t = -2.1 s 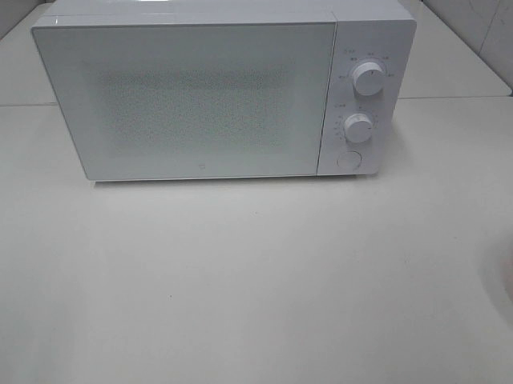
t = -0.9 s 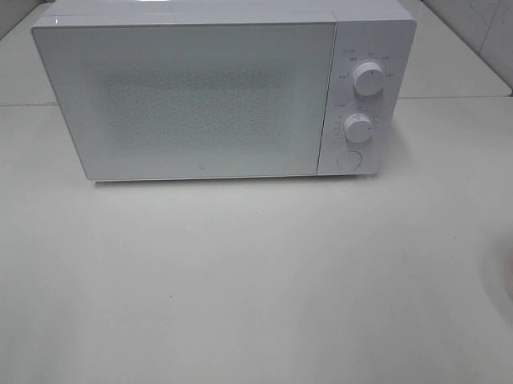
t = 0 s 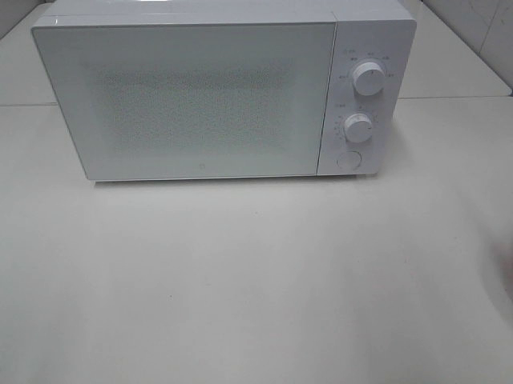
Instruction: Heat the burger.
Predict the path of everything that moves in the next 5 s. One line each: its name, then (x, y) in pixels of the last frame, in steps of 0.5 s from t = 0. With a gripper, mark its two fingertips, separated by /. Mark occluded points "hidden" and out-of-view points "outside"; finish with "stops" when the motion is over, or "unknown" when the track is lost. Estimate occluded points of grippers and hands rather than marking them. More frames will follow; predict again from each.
black robot gripper: outside (483, 94)/(486, 80) (449, 89)/(451, 73) (400, 114)/(403, 88) (348, 146)/(351, 108) (361, 141)/(363, 114) (374, 137)/(374, 120) (379, 142)/(383, 132) (382, 158)/(383, 151) (373, 160)/(374, 153) (364, 162)/(365, 156)

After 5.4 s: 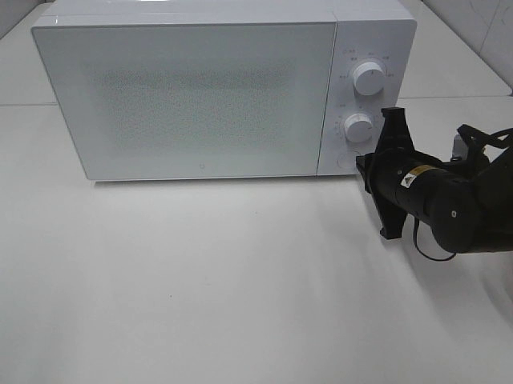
white microwave door: (195, 104) (195, 104) (195, 104) (195, 104) (195, 104) (179, 120) (141, 160) (118, 177) (114, 179) stops
black robot gripper: (358, 164)/(358, 158) (351, 166)/(352, 160) (347, 166)/(347, 160) (346, 164)/(346, 157) (345, 163)/(346, 156) (343, 163)/(344, 157) (343, 163)/(344, 157) (346, 164)/(347, 158) (352, 167)/(354, 161) (359, 170)/(362, 163) (374, 173)/(378, 166)

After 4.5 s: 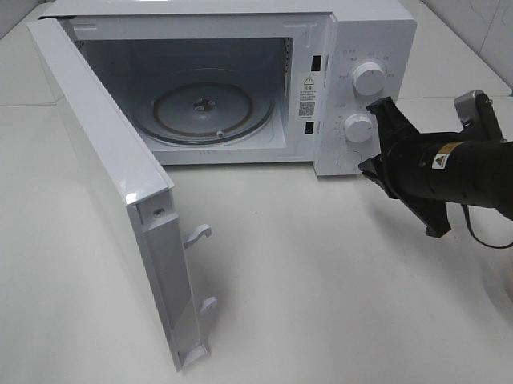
black robot gripper: (359, 170)/(362, 163) (374, 173)/(378, 166) (378, 168)/(378, 152) (426, 210)/(422, 193) outside outside outside (507, 281)/(505, 257) (509, 288)/(507, 264) (511, 282)/(510, 262) (511, 276)/(511, 260)

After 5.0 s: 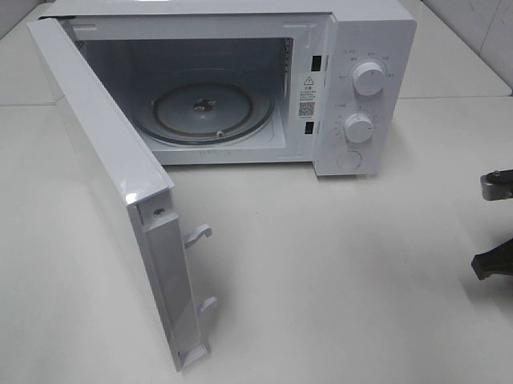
pink plate: hidden hidden hidden hidden hidden (511, 192) (490, 192) (466, 192) (437, 190) (385, 178) (338, 171)
burger: hidden hidden hidden hidden hidden hidden hidden hidden (421, 158) (360, 146) (307, 140)
black robot gripper: (511, 276)/(511, 260) (511, 273)/(511, 258) (511, 264)/(511, 249) (511, 254)/(511, 240) (511, 244)/(511, 230) (511, 232)/(511, 216) (498, 231)/(498, 214) (483, 229)/(484, 212) (463, 225)/(464, 208) (420, 212)/(421, 195) (380, 204)/(381, 188)

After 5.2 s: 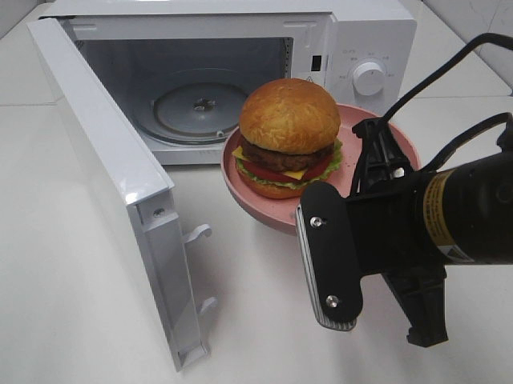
pink plate: (321, 169) (311, 173) (300, 168) (289, 161) (273, 163) (254, 160) (239, 153) (225, 147) (212, 135) (210, 118) (206, 105)
burger: (289, 138) (281, 148) (272, 144) (263, 135) (247, 139) (228, 139) (213, 134) (200, 128) (190, 118) (191, 99) (187, 85)
black robot gripper: (365, 203)/(366, 186) (369, 203)/(371, 187) (361, 197)/(363, 181) (350, 189)/(352, 173) (332, 189)/(333, 175) (305, 185)/(307, 170) (283, 175)/(285, 161) (265, 167)/(266, 153) (248, 154)/(249, 142) (241, 135)/(243, 124) (231, 121)/(232, 110)

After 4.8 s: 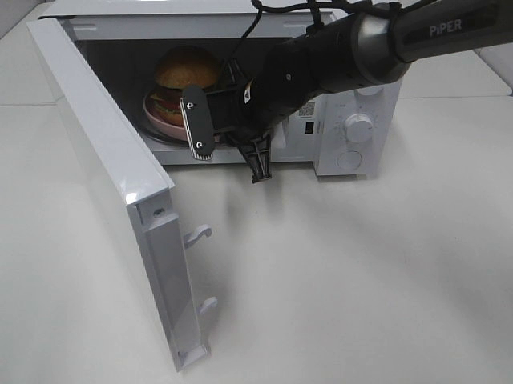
black robot gripper: (233, 122)/(235, 111) (227, 119)/(228, 108) (231, 136)/(232, 108) (236, 154)/(236, 108) (250, 171)/(250, 108) (273, 180)/(274, 109) (318, 176)/(322, 118) (390, 172)/(393, 134) outside outside outside

